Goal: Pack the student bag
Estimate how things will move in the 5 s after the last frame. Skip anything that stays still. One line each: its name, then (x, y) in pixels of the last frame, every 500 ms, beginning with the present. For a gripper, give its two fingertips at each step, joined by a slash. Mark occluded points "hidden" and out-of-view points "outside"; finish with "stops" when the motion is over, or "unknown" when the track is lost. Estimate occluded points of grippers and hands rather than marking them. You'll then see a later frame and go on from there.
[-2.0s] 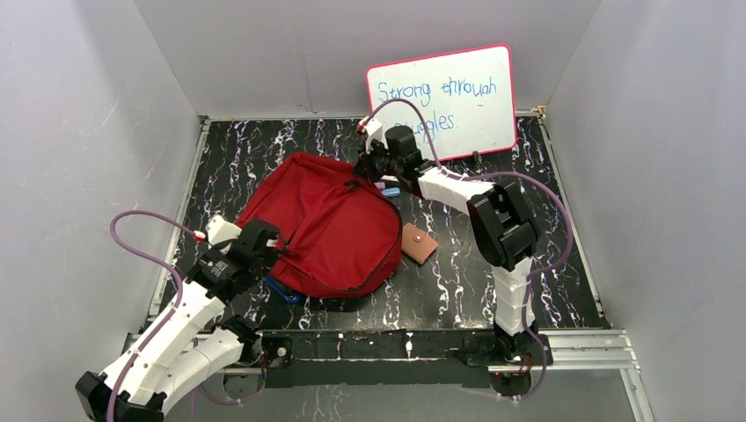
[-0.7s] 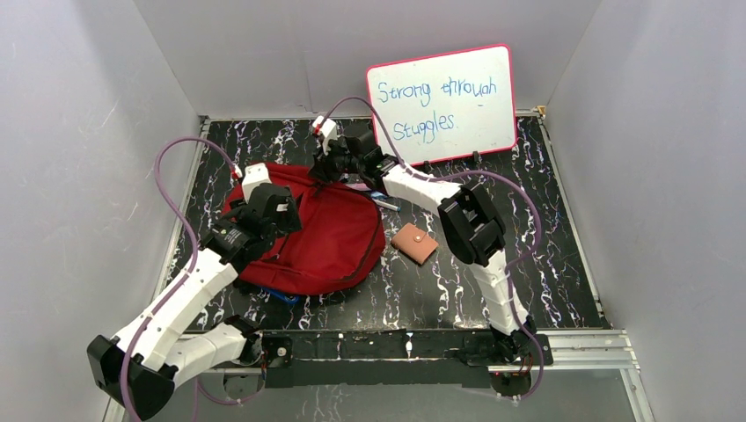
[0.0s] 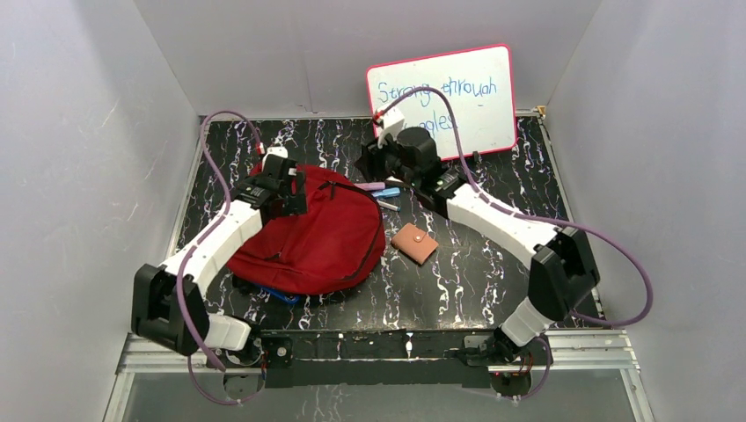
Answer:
red backpack: (305, 230) (305, 230) (305, 231) (305, 231) (299, 228) (286, 222) (285, 222) (286, 222) (284, 223) stops
left gripper: (304, 211)/(290, 215) (311, 216)/(295, 217) (301, 219)/(292, 221) (292, 214)/(286, 215) (283, 209)/(278, 209) (273, 206)/(267, 206) (264, 203)/(258, 203) (257, 203)/(251, 203) (250, 203)/(244, 203) (244, 203)/(238, 203) (244, 203)/(238, 203)
right gripper: (359, 173)/(365, 167) (374, 203)/(376, 193) (375, 208)/(377, 197) (374, 223)/(376, 214) (365, 223)/(367, 216) (346, 200)/(348, 195) (368, 184)/(372, 180) (366, 186)/(374, 183) (364, 185)/(375, 182) (363, 189)/(375, 185) (362, 195)/(373, 190)

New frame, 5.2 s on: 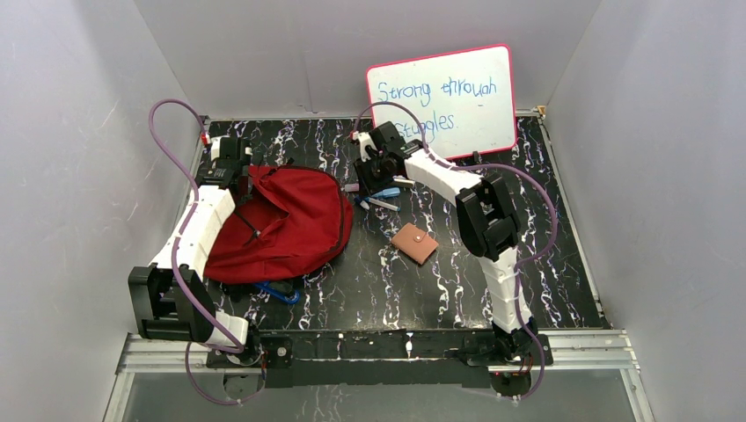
small blue and white glue stick: (362, 203) (362, 203) (362, 203) (362, 202) hidden hidden (291, 201) (268, 214) (262, 229) (260, 235) (260, 235)
right gripper: (361, 197)/(372, 192) (359, 201)/(369, 196) (358, 205)/(368, 199) (358, 205)/(366, 200) (353, 192)/(359, 187) (331, 186)/(337, 181) (288, 204)/(293, 198) (265, 216)/(271, 210) (289, 199)/(298, 193) (341, 185)/(353, 181) (372, 184)/(384, 179)

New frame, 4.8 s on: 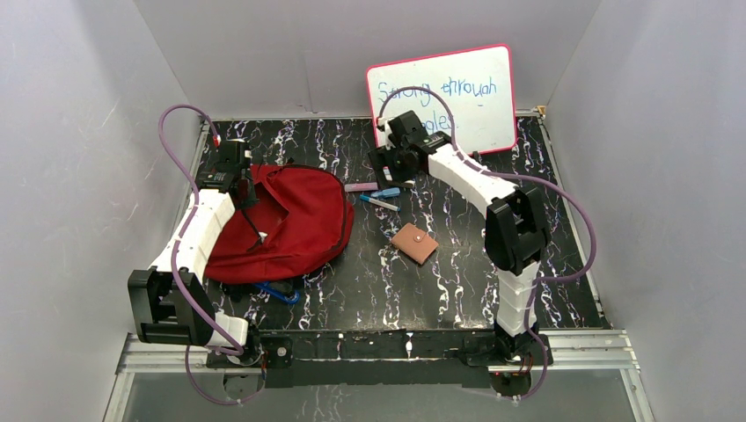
pink highlighter: (367, 187) (367, 187) (367, 187) (367, 187) (366, 188) (366, 184) (367, 156) (332, 176) (296, 197) (276, 201) (271, 211)
right gripper: (377, 180)/(390, 177) (366, 189)/(377, 182) (356, 190)/(365, 183) (356, 192)/(363, 183) (358, 192)/(362, 184) (359, 187)/(364, 180) (360, 156)/(366, 150) (325, 174)/(331, 169) (289, 194)/(295, 189) (269, 197)/(275, 191) (264, 207)/(270, 201)

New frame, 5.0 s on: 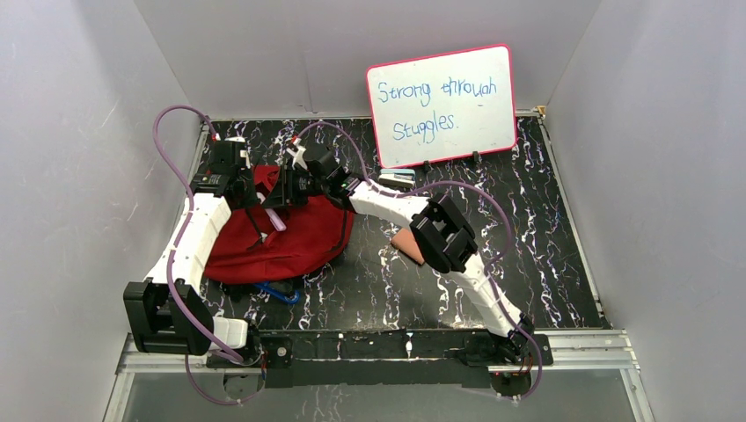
right gripper: (263, 207)/(269, 202) (258, 201)/(263, 196) (258, 202)/(263, 196) (259, 209)/(267, 197) (288, 195)/(298, 185) (363, 197)/(374, 190) (380, 207)/(392, 200) (378, 211)/(389, 204) (378, 213)/(389, 205) (373, 211)/(383, 204) (375, 209)/(380, 204)

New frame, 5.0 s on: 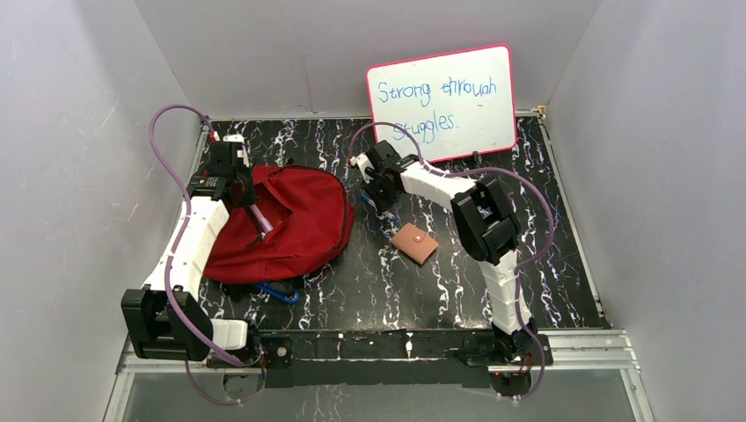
white marker with blue cap: (377, 206) (371, 209) (341, 199) (312, 189) (277, 208) (272, 212) (266, 207) (262, 214) stops
right gripper: (375, 209)/(380, 204) (372, 212)/(377, 207) (342, 203)/(347, 198) (313, 194)/(316, 189) (277, 213)/(282, 208) (273, 217)/(276, 212) (265, 209)/(269, 204) (263, 211)/(272, 203) (291, 202)/(302, 193) (353, 187)/(366, 179) (363, 208)/(374, 200)

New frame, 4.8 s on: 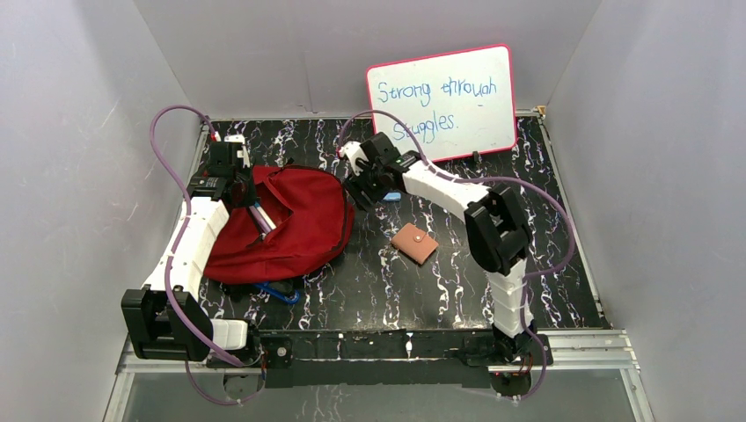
short light blue highlighter: (386, 197) (386, 197) (386, 197) (387, 198) (388, 200) (387, 195) (352, 178) (307, 185) (284, 200) (272, 206) (271, 209)
right gripper: (359, 209)/(371, 200) (370, 206)/(381, 198) (377, 204)/(388, 196) (381, 205)/(391, 197) (385, 205)/(393, 198) (384, 199)/(391, 193) (351, 185)/(357, 179) (307, 193)/(313, 186) (284, 207)/(290, 200) (273, 212)/(279, 205) (283, 210)/(290, 202)

